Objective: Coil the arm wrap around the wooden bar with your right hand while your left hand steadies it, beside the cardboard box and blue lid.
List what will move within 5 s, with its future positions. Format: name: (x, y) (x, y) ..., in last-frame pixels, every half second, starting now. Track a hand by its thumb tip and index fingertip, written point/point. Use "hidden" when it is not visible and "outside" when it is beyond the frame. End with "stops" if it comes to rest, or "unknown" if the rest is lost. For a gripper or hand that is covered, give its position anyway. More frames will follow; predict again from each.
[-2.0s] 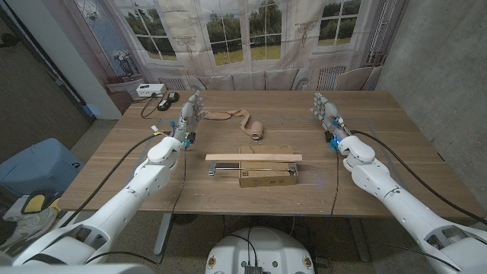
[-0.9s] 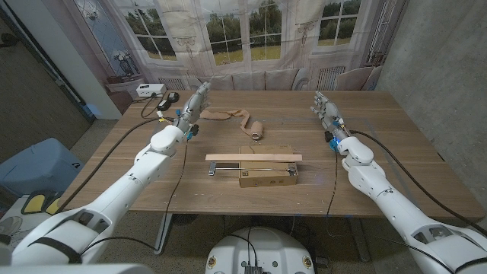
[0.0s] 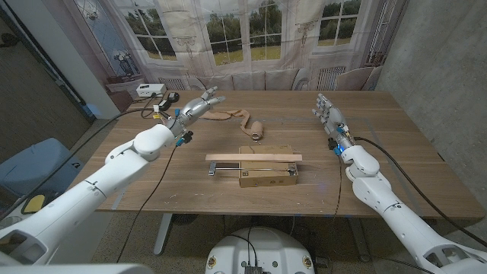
left robot hand: (224, 98)/(217, 87) (231, 110)/(222, 94) (234, 118)/(227, 96) (231, 128)/(230, 104) (230, 137)/(231, 112) (229, 140)/(234, 119) (230, 143)/(236, 125) (230, 146)/(238, 131) (232, 152)/(238, 139) (233, 157)/(237, 144) (232, 161)/(236, 148)
right robot hand: (313, 110)/(320, 94) (314, 113)/(322, 97) (316, 115)/(324, 99) (316, 116)/(324, 100) (316, 116)/(325, 100) (316, 117)/(326, 101) (316, 117)/(326, 101) (316, 118)/(326, 102) (316, 119)/(326, 104) stops

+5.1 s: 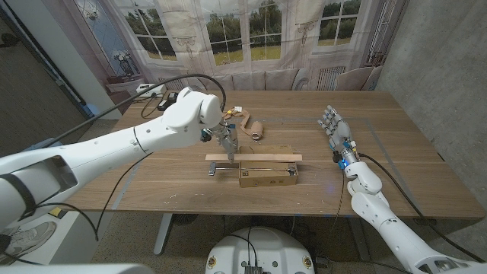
wooden hanger with metal clips: (253, 160) (253, 160) (253, 160) (253, 162) (253, 157) (253, 148) (253, 139) (243, 120) (236, 113) (229, 110) (220, 108)
left robot hand: (232, 162)/(236, 149) (232, 165)/(236, 151) (231, 165)/(236, 151) (231, 165)/(238, 152) (234, 161)/(237, 148) (238, 153)/(236, 138) (241, 145)/(235, 129) (236, 130)/(227, 117) (228, 124)/(218, 111) (220, 122)/(210, 107) (212, 119)/(201, 105)
right robot hand: (318, 121)/(329, 106) (318, 120)/(329, 106) (318, 121)/(330, 106) (319, 122)/(330, 107) (319, 122)/(330, 108) (319, 122)/(329, 107) (318, 121)/(329, 106) (317, 119)/(326, 104) (314, 118)/(322, 102) (311, 117)/(318, 101) (304, 115)/(305, 99)

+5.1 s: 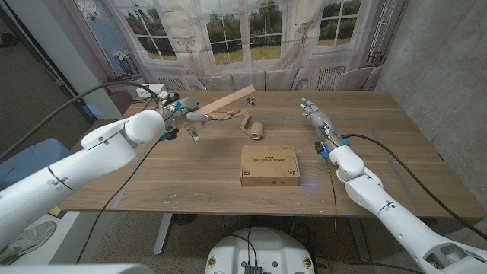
wooden hanger with metal clips: (218, 107) (211, 110) (208, 107) (204, 104) (203, 103) (204, 104) (207, 105) (208, 105) stops
left robot hand: (210, 118)/(199, 104) (205, 119)/(195, 104) (202, 116)/(191, 101) (199, 113)/(188, 98) (198, 112)/(186, 97) (198, 114)/(187, 98) (201, 115)/(190, 99) (203, 116)/(192, 99) stops
right robot hand: (303, 114)/(302, 99) (284, 112)/(285, 100) (272, 117)/(274, 102) (260, 122)/(262, 105) (251, 127)/(252, 109) (248, 130)/(248, 112) (248, 133)/(248, 116) (250, 136)/(249, 119) (250, 138)/(248, 122) (252, 140)/(249, 125) (253, 136)/(254, 122)

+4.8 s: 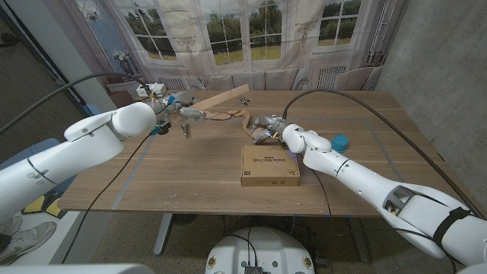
wooden hanger with metal clips: (210, 104) (213, 105) (216, 105) (221, 100) (226, 96) (239, 98) (249, 99) (260, 100) (271, 102) (282, 104) (289, 103)
tan bandage wrap: (243, 123) (243, 118) (247, 114) (257, 112) (266, 110) (278, 106) (297, 102) (324, 97) (333, 85) (342, 72) (342, 62)
left robot hand: (205, 115)/(194, 98) (208, 116)/(196, 100) (211, 116)/(199, 100) (216, 111)/(204, 96) (221, 107)/(208, 93) (232, 108)/(223, 94) (241, 108)/(234, 94) (252, 108)/(245, 94) (261, 109)/(256, 94) (271, 110)/(267, 95) (277, 110)/(275, 94)
right robot hand: (253, 142)/(253, 126) (253, 128)/(255, 116) (262, 116)/(266, 105) (272, 107)/(278, 96) (282, 97)/(290, 88) (289, 87)/(298, 76) (306, 79)/(316, 66) (330, 68)/(342, 53) (338, 52)/(350, 34) (345, 35)/(358, 15) (346, 17)/(363, 0)

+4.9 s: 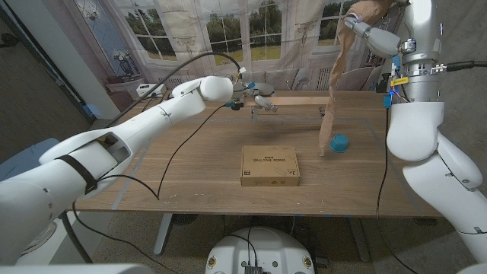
wooden hanger with metal clips: (288, 103) (293, 104) (297, 106) (299, 108) (302, 108) (304, 107) (305, 105) (305, 101) (302, 98) (301, 96) (298, 92)
tan bandage wrap: (342, 62) (339, 59) (335, 55) (330, 58) (329, 61) (329, 67) (329, 76) (327, 87) (323, 96) (320, 102) (317, 103)
left robot hand: (276, 110)/(274, 94) (280, 111)/(278, 95) (283, 113)/(282, 96) (286, 115)/(285, 97) (288, 116)/(287, 98) (289, 115)/(288, 98) (289, 114)/(287, 96) (287, 112)/(285, 94) (285, 110)/(282, 91) (283, 107)/(279, 88) (281, 104)/(276, 85)
right robot hand: (346, 19)/(363, 0) (347, 10)/(363, 0) (347, 2)/(364, 0) outside outside outside outside (341, 29)/(348, 41) (333, 57)/(339, 66) (326, 75)/(331, 82) (322, 92)/(326, 96)

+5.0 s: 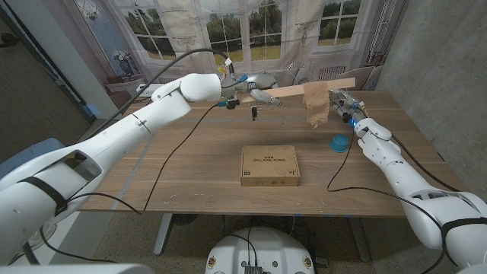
tan bandage wrap: (317, 103) (317, 102) (316, 100) (317, 101) (318, 103) (320, 102) (322, 104) (325, 105) (331, 106) (338, 106) (342, 105)
blue lid: (339, 143) (339, 148) (339, 153) stops
right robot hand: (322, 92)/(326, 96) (319, 105)/(325, 103) (316, 118)/(323, 110) (326, 113)/(327, 111) (334, 113)/(336, 110) (339, 117)/(341, 113) (339, 124)/(341, 116) (343, 129)/(345, 119) (351, 128)/(355, 117) (364, 122)/(370, 109) (377, 111)/(385, 96)

